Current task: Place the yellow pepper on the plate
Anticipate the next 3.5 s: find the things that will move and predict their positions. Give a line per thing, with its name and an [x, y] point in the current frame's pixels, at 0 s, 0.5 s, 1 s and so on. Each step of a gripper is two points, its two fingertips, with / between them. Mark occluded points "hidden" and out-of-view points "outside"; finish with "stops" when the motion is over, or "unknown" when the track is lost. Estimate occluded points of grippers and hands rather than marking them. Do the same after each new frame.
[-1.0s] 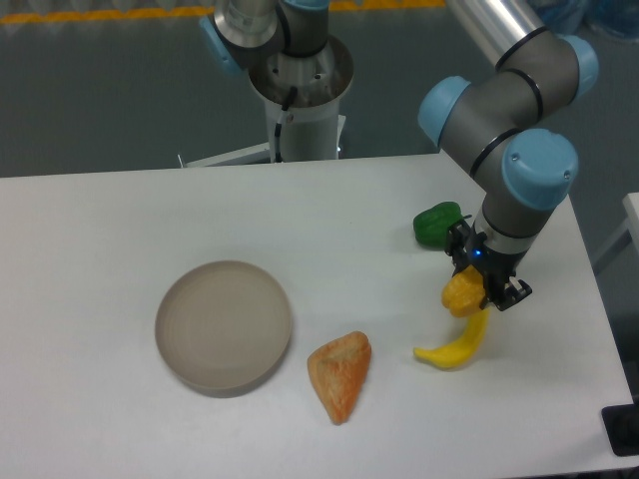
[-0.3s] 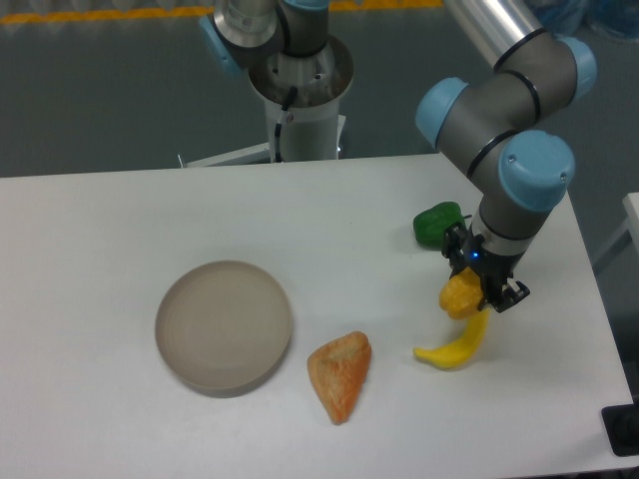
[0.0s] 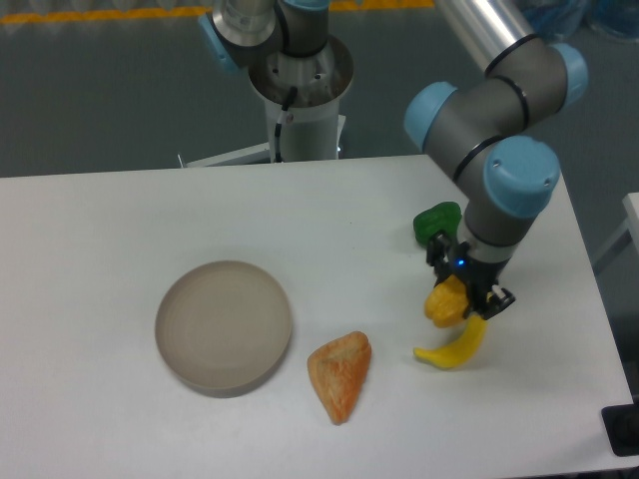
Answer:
yellow pepper: [449, 300] [355, 323] [251, 316] [247, 315] [244, 317] stops
gripper: [459, 302]/[449, 292] [358, 327]/[348, 318] [258, 316]/[250, 305] [239, 328]/[214, 293] [272, 326]/[238, 286] [446, 291]/[401, 255] [489, 280]/[450, 240] [489, 282]/[451, 242]

